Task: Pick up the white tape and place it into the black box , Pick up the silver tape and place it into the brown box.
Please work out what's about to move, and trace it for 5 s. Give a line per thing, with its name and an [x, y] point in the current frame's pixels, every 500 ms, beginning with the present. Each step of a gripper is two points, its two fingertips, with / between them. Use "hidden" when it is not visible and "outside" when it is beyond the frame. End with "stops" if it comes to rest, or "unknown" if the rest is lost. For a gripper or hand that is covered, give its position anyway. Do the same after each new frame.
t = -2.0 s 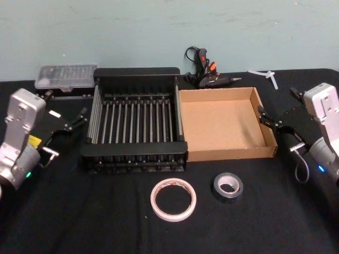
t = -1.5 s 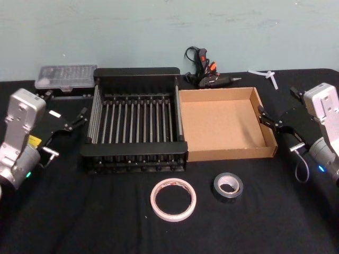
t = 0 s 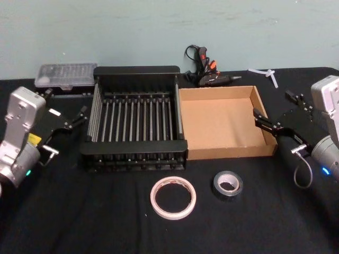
robot's right gripper: [255, 107]/[286, 92] [245, 123]/[274, 109] [236, 146]/[265, 131] [232, 166]/[259, 151] [231, 174]/[258, 159] [229, 177]/[255, 162] [227, 179]/[253, 164] [229, 178]/[251, 165] [235, 174]/[246, 168] [239, 173]/[244, 170] [237, 168]/[242, 165]

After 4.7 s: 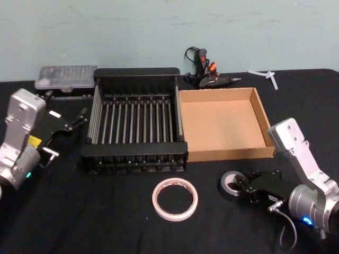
silver tape roll: [234, 186] [233, 171] [236, 138] [237, 105] [230, 95] [227, 104] [228, 106] [229, 108] stops
robot's right gripper: [238, 173]/[243, 170] [236, 160]/[241, 157] [242, 123]/[247, 120] [244, 87]/[249, 84] [235, 86]/[240, 83] [232, 96]/[236, 93] [228, 96]/[239, 90] [222, 99]/[245, 86] [220, 100]/[248, 85] [223, 102]/[251, 87] [216, 127]/[244, 110]

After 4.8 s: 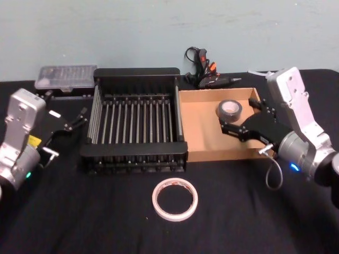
robot's right gripper: [221, 114]/[249, 98] [207, 150]/[233, 131] [192, 184]/[217, 163] [182, 191]/[206, 170] [177, 194]/[200, 172] [172, 196]/[196, 174] [172, 200]/[196, 179] [171, 200]/[194, 179] [169, 199]/[193, 178] [167, 191]/[191, 170] [167, 191]/[190, 171]

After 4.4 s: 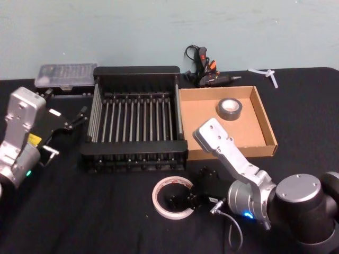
white tape roll: [175, 198] [175, 198] [175, 198] [175, 198] [175, 198] [173, 201] [170, 204] [170, 204] [168, 197] [169, 194] [173, 165]
robot's right gripper: [167, 192]/[191, 171] [167, 191]/[190, 170] [167, 192]/[191, 171] [167, 194]/[190, 173] [168, 193]/[189, 173] [173, 188]/[184, 178] [178, 184]/[181, 182] [178, 184]/[181, 182] [177, 178]/[180, 176] [177, 173]/[180, 171] [182, 146]/[185, 143]

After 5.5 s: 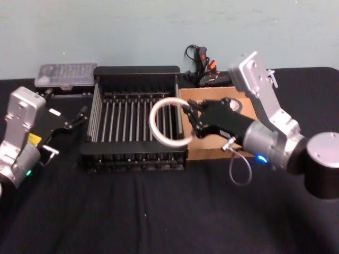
white tape roll: [173, 122] [161, 100] [151, 101] [152, 113] [153, 120] stops
robot's right gripper: [184, 104]/[188, 101] [171, 79]/[174, 77] [161, 84]/[164, 82] [159, 85]/[163, 83] [153, 88]/[167, 78] [149, 92]/[173, 73] [180, 81]/[208, 63] [224, 90]/[254, 74] [236, 108]/[266, 94] stops

